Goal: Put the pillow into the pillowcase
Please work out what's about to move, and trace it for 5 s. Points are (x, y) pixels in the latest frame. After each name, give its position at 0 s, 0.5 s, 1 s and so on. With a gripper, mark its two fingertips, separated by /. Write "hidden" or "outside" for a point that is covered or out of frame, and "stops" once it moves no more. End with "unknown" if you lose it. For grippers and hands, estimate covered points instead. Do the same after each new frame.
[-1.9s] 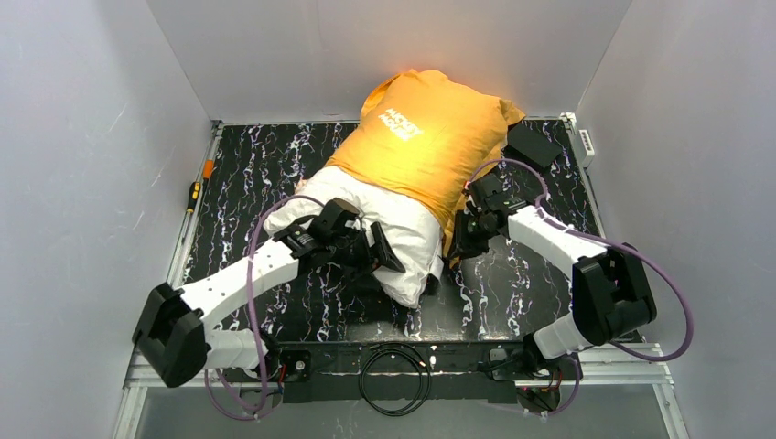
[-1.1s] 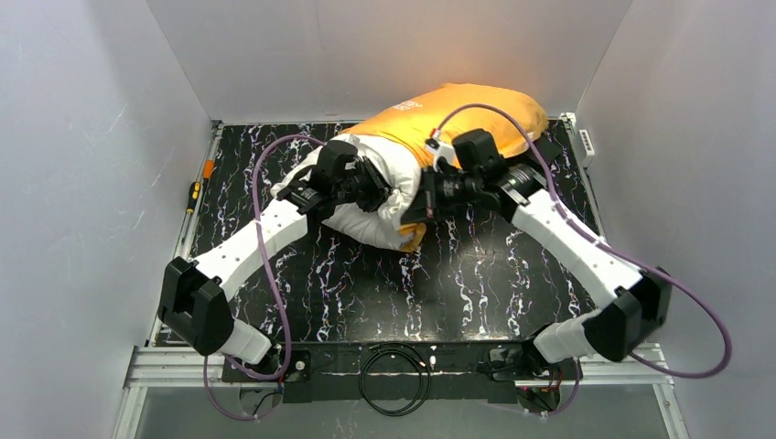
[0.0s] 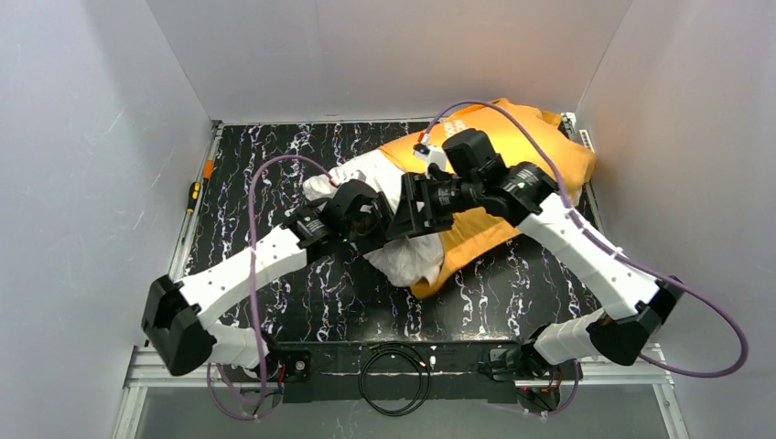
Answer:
white pillow: (446, 198) (444, 205) (454, 205) (461, 202) (456, 209) (451, 215) (451, 215) (455, 213) (447, 187) (440, 194) (430, 194)
orange Mickey Mouse pillowcase: (492, 184) (491, 190) (489, 190) (488, 187) (489, 191) (489, 193) (489, 190) (488, 190) (466, 160) (470, 153) (462, 154)
robot's left gripper: (387, 238)/(404, 232) (338, 246)/(363, 231) (375, 233)/(378, 231) (401, 226)/(401, 226) (348, 233)/(370, 221) (332, 233)/(354, 216) (355, 226)/(359, 222) (375, 213)/(375, 213) (398, 188)/(398, 188) (339, 235)/(364, 218) (309, 289)/(332, 265)
robot's right gripper: (387, 233)/(408, 233) (413, 203)/(432, 197) (413, 186)/(413, 186) (371, 191)/(371, 191) (392, 181)/(416, 181) (383, 163)/(405, 159) (392, 175)/(392, 174) (375, 161)/(375, 161) (367, 157)/(367, 157) (358, 207)/(388, 198) (396, 294)/(418, 264)

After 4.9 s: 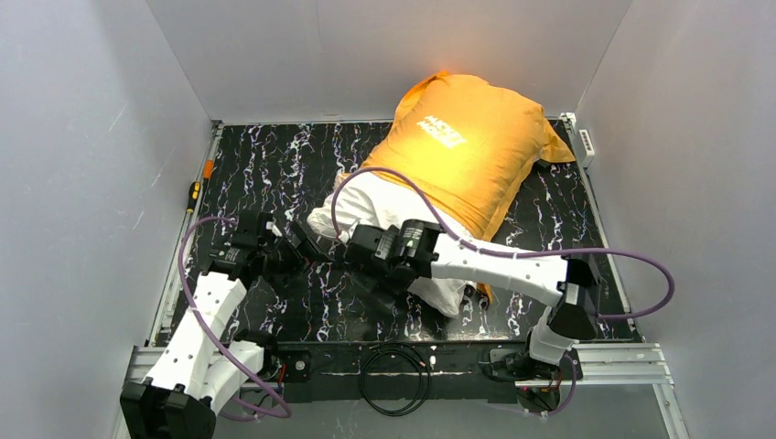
white pillow: (430, 194) (428, 189) (425, 158) (419, 145) (418, 136) (423, 136) (423, 145) (421, 138) (422, 147) (423, 143) (421, 135)
orange Mickey Mouse pillowcase: (462, 154) (463, 153) (469, 149) (459, 151) (455, 147) (450, 150) stops
robot's left gripper: (308, 283)/(332, 260) (317, 286)/(334, 261) (335, 272)/(347, 246) (377, 218)/(390, 195) (384, 209)/(393, 192) (371, 169)/(371, 169) (367, 172)/(367, 172) (364, 155)/(364, 155) (340, 162)/(341, 159) (360, 233)/(373, 208) (380, 214)/(392, 191)
robot's right gripper: (389, 295)/(414, 264) (404, 253)/(404, 253) (392, 188)/(392, 188) (389, 157)/(389, 157) (398, 139)/(398, 139) (415, 152)/(415, 152) (417, 177)/(417, 177) (425, 168)/(425, 168) (424, 174)/(424, 174) (417, 149)/(417, 149) (411, 141)/(411, 141)

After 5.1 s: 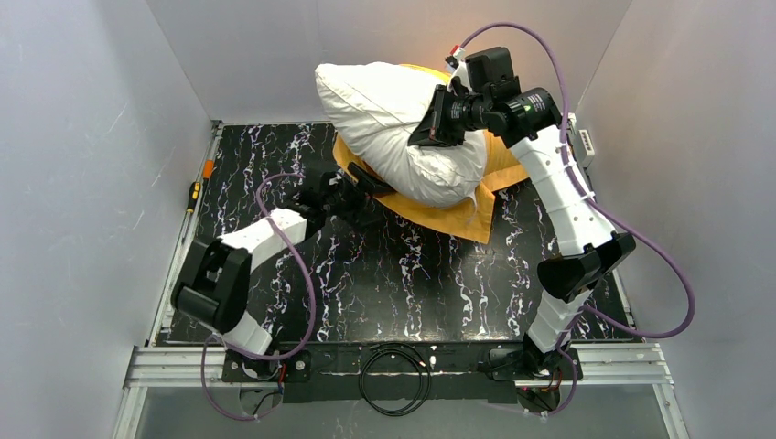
white pillow: (421, 135) (423, 133) (418, 104) (400, 102) (347, 160) (364, 185) (382, 210) (402, 185) (414, 183) (410, 191) (408, 196)
orange Mickey Mouse pillowcase: (449, 152) (453, 152) (427, 141) (359, 152) (280, 172) (302, 180) (326, 189) (374, 155) (388, 144) (391, 163) (393, 173)
robot's left gripper: (381, 214)/(394, 191) (395, 176)/(395, 175) (383, 152)/(383, 152) (361, 44)/(361, 44) (417, 65)/(417, 65) (421, 169)/(421, 169) (451, 163)/(451, 163) (527, 156)/(527, 156) (513, 167)/(513, 167) (409, 239)/(435, 254) (347, 252)/(379, 247)
robot's right gripper: (410, 140)/(410, 140) (412, 140)/(412, 140) (420, 134)/(422, 135) (441, 68)/(449, 71) (437, 167)/(451, 173) (472, 207)/(504, 220) (458, 213)/(465, 232) (455, 192)/(455, 193) (447, 193)/(447, 194) (445, 207)/(445, 208) (455, 214)/(476, 235)

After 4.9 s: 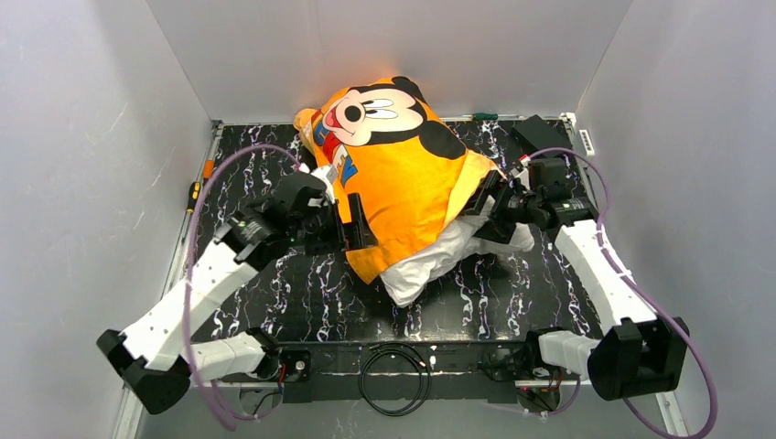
white pillow: (409, 196) (407, 196) (409, 198) (411, 198) (410, 193) (410, 190) (410, 187) (411, 185) (412, 181) stops
orange Mickey Mouse pillowcase: (393, 173) (393, 173) (393, 173) (393, 173) (393, 168) (393, 165) (393, 161) (393, 157) (394, 152) (391, 147) (389, 147)
robot's left gripper: (344, 244)/(377, 242) (363, 266)/(373, 257) (371, 238)/(371, 238) (350, 271)/(369, 251) (367, 247)/(367, 247) (352, 262)/(364, 242) (365, 242)/(375, 222) (370, 219)/(374, 208) (371, 195)/(371, 195) (389, 223)/(389, 223) (372, 243)/(388, 223)
robot's right gripper: (453, 211)/(472, 232) (448, 251)/(477, 257) (402, 294)/(432, 274) (399, 294)/(429, 272) (398, 279)/(427, 261) (396, 266)/(425, 252) (392, 261)/(422, 248) (391, 261)/(421, 249) (398, 251)/(424, 242) (417, 218)/(420, 217) (412, 218)/(415, 218)

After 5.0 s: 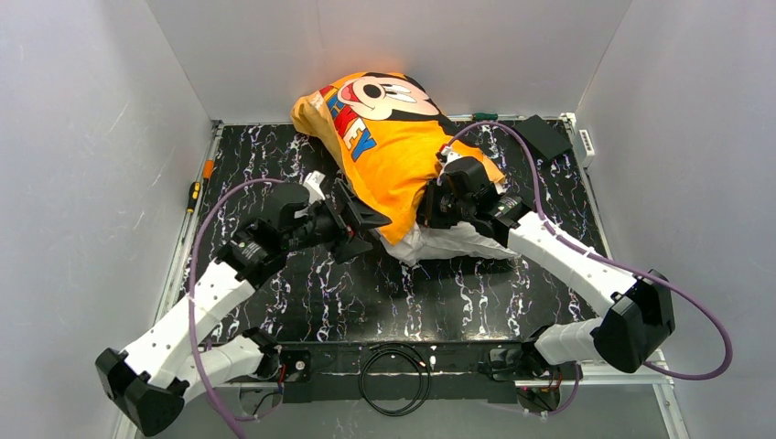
white pillow: (415, 177) (415, 174) (420, 169) (422, 168) (427, 161) (432, 150) (426, 144) (415, 168) (411, 181) (410, 188) (407, 190)
orange Mickey Mouse pillowcase: (389, 147) (389, 140) (387, 129) (389, 129) (386, 118) (384, 109) (377, 105) (376, 124) (376, 137) (377, 145) (372, 144)
robot's left gripper: (372, 243)/(389, 223) (408, 206)/(408, 206) (420, 167)/(420, 167) (398, 157)/(398, 157) (464, 127)/(464, 127) (510, 114)/(510, 114) (504, 95)/(504, 95) (471, 137)/(471, 137) (401, 209)/(401, 209) (403, 207)/(403, 207) (412, 211)/(416, 211)
robot's right gripper: (412, 218)/(415, 218) (413, 213)/(416, 214) (426, 172)/(429, 172) (438, 174)/(441, 175) (440, 144)/(442, 145) (451, 129)/(454, 131) (435, 116)/(437, 117) (413, 155)/(428, 158) (417, 218)/(446, 228) (398, 182)/(409, 210) (373, 184)/(374, 184)

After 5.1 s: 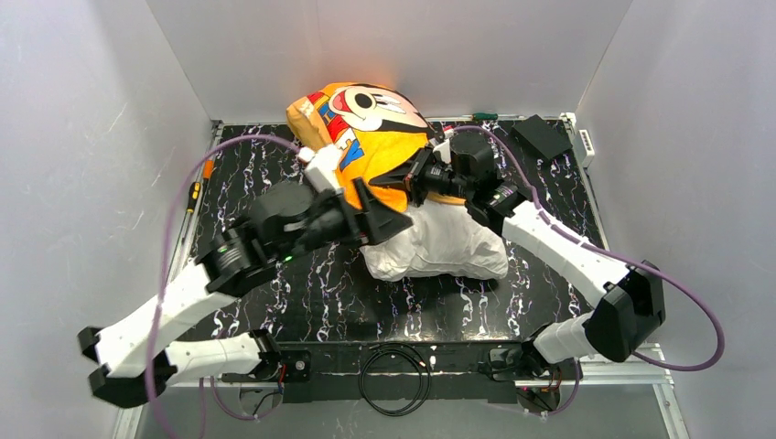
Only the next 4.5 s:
white pillow: (406, 190) (404, 188) (404, 178) (394, 166) (375, 170) (353, 186) (344, 196) (343, 205) (375, 220) (406, 235)
orange Mickey Mouse pillowcase: (371, 143) (369, 140) (369, 127) (367, 114) (363, 118) (345, 147) (337, 157) (338, 167) (387, 195) (436, 223)
robot's left gripper: (388, 219)/(410, 220) (362, 262)/(390, 259) (382, 197)/(382, 197) (370, 154)/(370, 154) (348, 150)/(348, 150) (313, 207)/(313, 207) (287, 253)/(287, 253) (286, 259)/(286, 259) (280, 245)/(280, 245) (311, 211)/(320, 203)
robot's right gripper: (372, 181)/(372, 181) (366, 156)/(366, 156) (368, 114)/(368, 114) (371, 104)/(371, 104) (353, 107)/(353, 107) (341, 177)/(354, 181) (400, 226)/(429, 213) (384, 223)/(399, 211) (376, 229)/(376, 229) (362, 247)/(362, 247)

